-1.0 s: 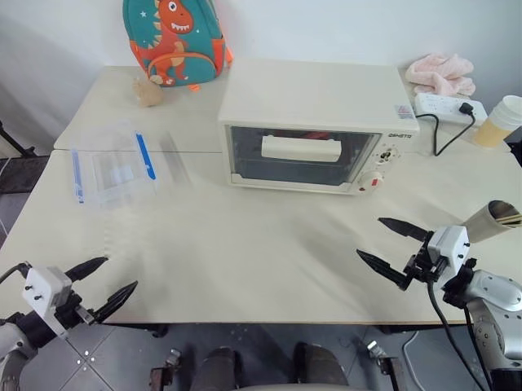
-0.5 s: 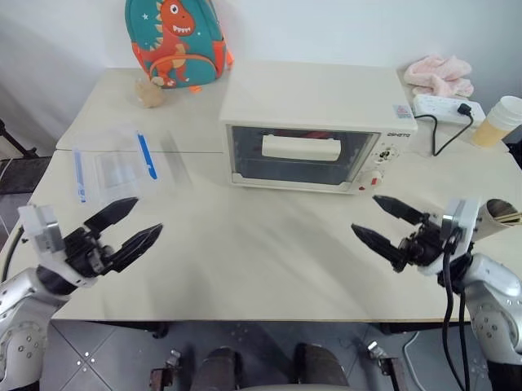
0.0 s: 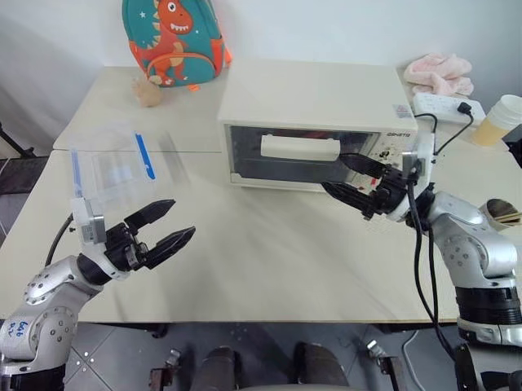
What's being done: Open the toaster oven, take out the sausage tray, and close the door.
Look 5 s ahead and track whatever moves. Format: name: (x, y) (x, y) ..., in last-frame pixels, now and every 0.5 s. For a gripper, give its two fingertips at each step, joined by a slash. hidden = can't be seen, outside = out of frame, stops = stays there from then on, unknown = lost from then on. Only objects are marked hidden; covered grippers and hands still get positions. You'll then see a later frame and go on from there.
glass oven door with white handle: (297, 158) (294, 165) (297, 180) (300, 194) (300, 207) (288, 216) (285, 219) (282, 220) stops
metal baking tray: (294, 135) (291, 135) (296, 136) (301, 136) (302, 137) (294, 136) (292, 136) (287, 136) (285, 137) (281, 147) (279, 190)
red sausage: (279, 134) (277, 134) (282, 135) (287, 135) (288, 135) (279, 135) (278, 135) (272, 135) (270, 137) (268, 143) (267, 186)
red sausage: (305, 136) (303, 136) (308, 137) (313, 138) (314, 138) (305, 137) (304, 137) (298, 137) (299, 138) (296, 147) (300, 191)
left gripper: (175, 200)/(196, 227) (174, 205)/(194, 231) (204, 192)/(217, 210) (235, 180)/(239, 189) (250, 181)/(250, 186) (224, 198)/(229, 207) (174, 204)/(195, 225) (166, 204)/(192, 228) (170, 201)/(196, 224) (177, 198)/(201, 222) (173, 203)/(197, 226)
right gripper: (338, 156)/(321, 183) (328, 169)/(312, 204) (336, 190)/(321, 226) (344, 210)/(329, 249) (362, 225)/(344, 263) (338, 184)/(318, 225) (310, 151)/(292, 187) (298, 140)/(293, 151) (292, 151)/(292, 155) (288, 165)/(289, 168) (289, 210)/(290, 215)

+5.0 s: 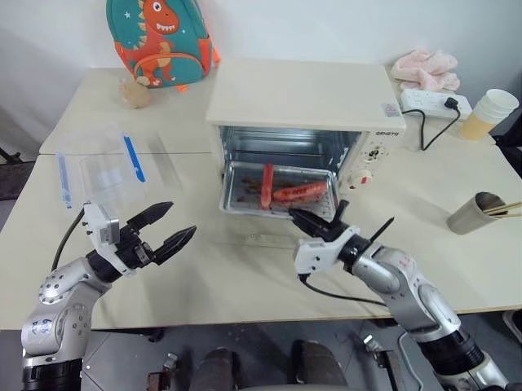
glass oven door with white handle: (280, 220) (281, 219) (285, 218) (285, 218) (285, 218) (285, 218) (285, 218) (289, 198) (294, 165) (300, 158) (300, 158)
metal baking tray: (279, 190) (290, 200) (286, 198) (278, 200) (268, 200) (204, 213) (136, 211) (119, 209) (122, 209) (201, 234) (277, 248)
red sausage: (267, 186) (275, 195) (268, 194) (259, 197) (246, 198) (186, 213) (117, 226) (102, 226) (108, 224) (182, 241) (265, 251)
red sausage: (300, 191) (308, 194) (303, 191) (294, 193) (284, 192) (223, 201) (176, 204) (158, 206) (158, 207) (224, 248) (297, 271)
left gripper: (173, 203)/(197, 226) (182, 213)/(195, 226) (239, 196)/(234, 209) (241, 201)/(238, 206) (233, 205)/(231, 210) (171, 224)/(169, 230) (110, 233)/(112, 238) (97, 232)/(100, 237) (105, 230)/(107, 235) (171, 243)/(170, 248) (244, 244)/(241, 248)
right gripper: (289, 210)/(290, 215) (300, 218)/(302, 223) (295, 217)/(298, 222) (293, 216)/(292, 231) (297, 210)/(288, 248) (349, 223)/(340, 247) (359, 229)/(358, 234) (357, 214)/(357, 216) (363, 181)/(362, 184) (374, 225)/(372, 233) (394, 253)/(387, 287)

